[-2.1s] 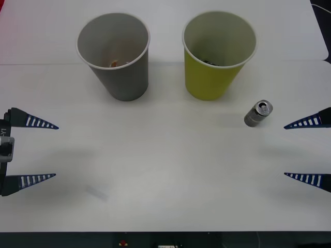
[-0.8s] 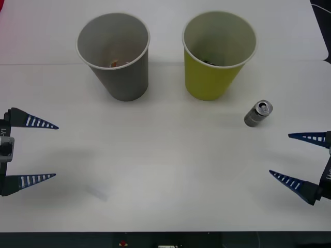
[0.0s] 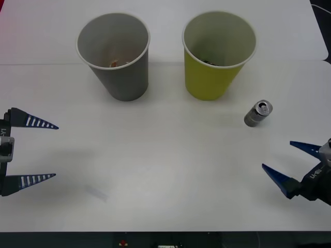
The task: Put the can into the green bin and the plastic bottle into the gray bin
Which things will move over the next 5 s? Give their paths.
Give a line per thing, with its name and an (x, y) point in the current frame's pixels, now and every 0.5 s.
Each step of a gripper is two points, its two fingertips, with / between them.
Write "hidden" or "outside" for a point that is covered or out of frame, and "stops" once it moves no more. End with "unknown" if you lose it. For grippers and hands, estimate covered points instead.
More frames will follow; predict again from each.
black Pepsi can: (258, 113) (258, 113) (258, 113) (258, 113) (258, 113) (258, 113) (258, 113) (258, 113) (257, 112) (255, 107) (259, 102)
robot's right gripper: (265, 165)/(291, 145) (256, 156)/(286, 144) (252, 148)/(284, 141) (243, 139)/(274, 133) (239, 126)/(270, 123) (239, 117)/(270, 115) (238, 109)/(268, 108) (240, 107)/(266, 106) (253, 108)/(256, 108) (251, 104)/(253, 104) (252, 99)/(254, 98)

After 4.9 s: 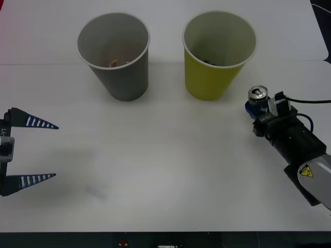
black Pepsi can: (258, 102) (272, 106) (288, 109) (285, 103) (279, 85) (273, 60) (259, 32) (244, 24) (235, 27) (229, 41) (221, 56)
robot's right gripper: (251, 99)/(253, 98) (263, 104)/(265, 102) (284, 108)/(285, 106) (277, 105)/(280, 102) (270, 86)/(273, 84) (265, 63)/(268, 61) (252, 37)/(254, 35) (236, 26)/(238, 25) (230, 23)/(232, 22) (220, 31)/(242, 13) (222, 32)/(249, 7)

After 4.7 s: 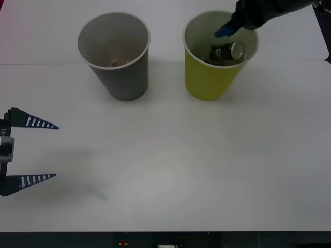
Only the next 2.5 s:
black Pepsi can: (227, 52) (217, 59) stops
robot's right gripper: (218, 31)/(246, 7) (228, 39)/(255, 13) (249, 63)/(270, 32) (261, 89)/(276, 54) (269, 114)/(279, 77) (282, 134)/(287, 95)

